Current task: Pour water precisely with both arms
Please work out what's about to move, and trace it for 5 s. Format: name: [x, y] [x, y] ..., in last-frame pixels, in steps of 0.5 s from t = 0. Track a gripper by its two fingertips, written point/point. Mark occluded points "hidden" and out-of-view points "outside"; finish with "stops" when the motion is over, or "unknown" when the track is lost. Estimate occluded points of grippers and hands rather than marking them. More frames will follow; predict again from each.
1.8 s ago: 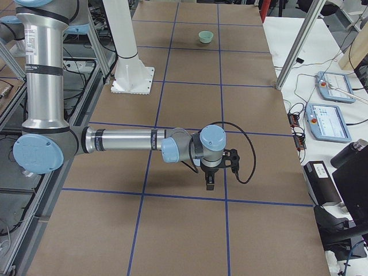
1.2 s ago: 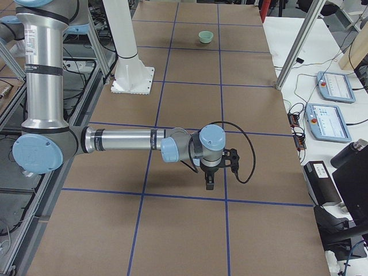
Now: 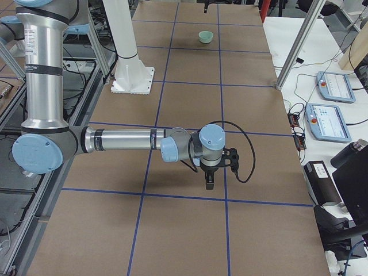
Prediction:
light green bowl: [206, 37] [206, 37] [206, 37] [206, 37] [206, 39] [207, 46] [207, 55] [206, 68] [206, 76] stops
robot's left gripper: [207, 8]/[206, 13] [207, 19]/[206, 24] [208, 26]/[208, 31] [208, 30]/[207, 35] [207, 34]/[207, 35] [208, 38]/[208, 38] [205, 55]/[205, 55] [205, 68]/[205, 68] [206, 72]/[206, 72] stops

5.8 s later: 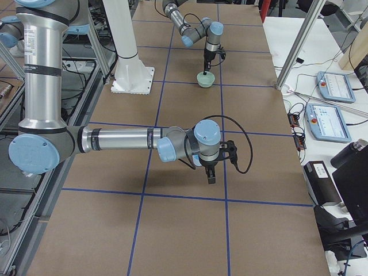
robot's left gripper: [205, 75]/[205, 75] [205, 75]/[205, 76] [207, 72]/[207, 74] [206, 56]/[207, 60] [205, 52]/[206, 55] stops
robot's right gripper: [208, 161]/[211, 180] [208, 161]/[211, 180] [208, 160]/[212, 178] [204, 151]/[211, 167] [192, 151]/[201, 166] [189, 158]/[199, 171] [188, 156]/[198, 169] [191, 152]/[201, 165] [194, 150]/[203, 163] stops

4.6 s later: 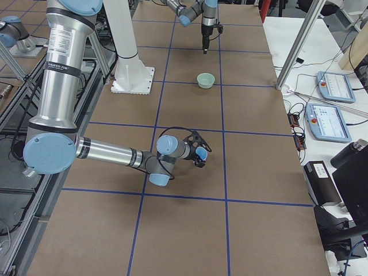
light blue cup: [200, 155] [200, 155] [201, 155] [203, 149] [207, 136] [212, 123] [212, 111] [208, 99] [204, 87] [202, 80] [203, 80]
robot's right gripper: [195, 149]/[204, 162] [196, 148]/[205, 161] [197, 150]/[206, 162] [198, 151]/[206, 161] [201, 145]/[207, 154] [209, 126]/[215, 135] [211, 101]/[216, 109] [204, 83]/[209, 89] [200, 79]/[206, 83] [201, 78]/[208, 82] [201, 79]/[209, 82]

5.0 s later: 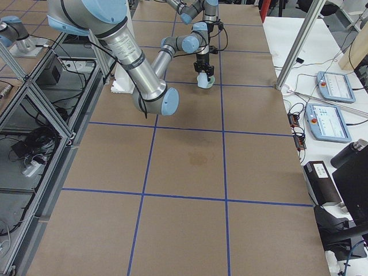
light blue cup: [203, 80] [204, 78] [206, 77] [207, 76] [208, 75] [208, 75] [209, 75] [209, 76] [210, 76] [208, 95] [205, 114]
robot's left gripper: [205, 47]/[206, 50] [205, 41]/[205, 45] [204, 40]/[205, 44] [204, 40]/[204, 43] [203, 39]/[204, 43] [203, 39]/[203, 43] [203, 39]/[203, 43] [203, 39]/[203, 43] [203, 39]/[203, 42] stops
robot's right gripper: [201, 79]/[209, 82] [202, 79]/[211, 80] [203, 79]/[212, 77] [203, 80]/[213, 77] [204, 79]/[213, 76] [204, 79]/[214, 75] [205, 76]/[214, 72] [205, 73]/[214, 69] [206, 80]/[215, 76] [205, 94]/[213, 95] [205, 111]/[211, 116]

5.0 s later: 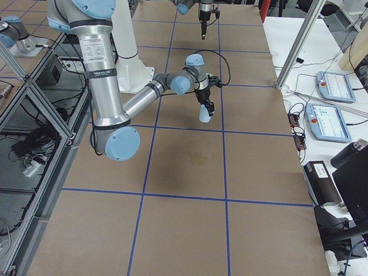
light blue cup: [205, 113] [202, 128] [200, 142] [205, 145] [209, 147] [211, 150] [210, 151] [208, 152] stops
robot's right gripper: [205, 110]/[211, 115] [200, 126]/[203, 134] [202, 140]/[203, 149] [207, 143]/[206, 154] [212, 144]/[209, 154] [214, 147]/[211, 157] [212, 148]/[210, 158] [211, 149]/[209, 159] [211, 147]/[207, 160] stops

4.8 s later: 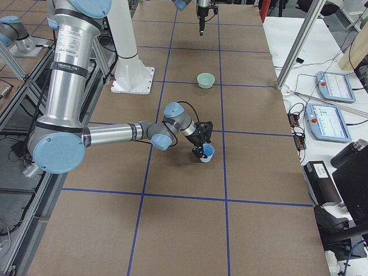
light green bowl: [206, 81] [206, 81] [206, 81] [206, 81] [206, 79] [207, 75] [207, 71] [205, 59] [203, 46] [201, 34] [200, 32]
robot's left gripper: [201, 33]/[202, 36] [202, 36]/[203, 40] [205, 52]/[206, 56] [206, 66]/[207, 71] [205, 72]/[206, 77] [205, 75]/[205, 76] [207, 67]/[207, 67] [204, 43]/[204, 44] [204, 32]/[204, 32] [202, 28]/[202, 28] [202, 24]/[202, 27]
robot's right gripper: [210, 144]/[207, 158] [212, 145]/[210, 160] [210, 151]/[211, 168] [204, 156]/[208, 174] [199, 162]/[205, 180] [198, 161]/[204, 180] [198, 161]/[204, 179] [198, 160]/[205, 179] [199, 159]/[205, 177] stops

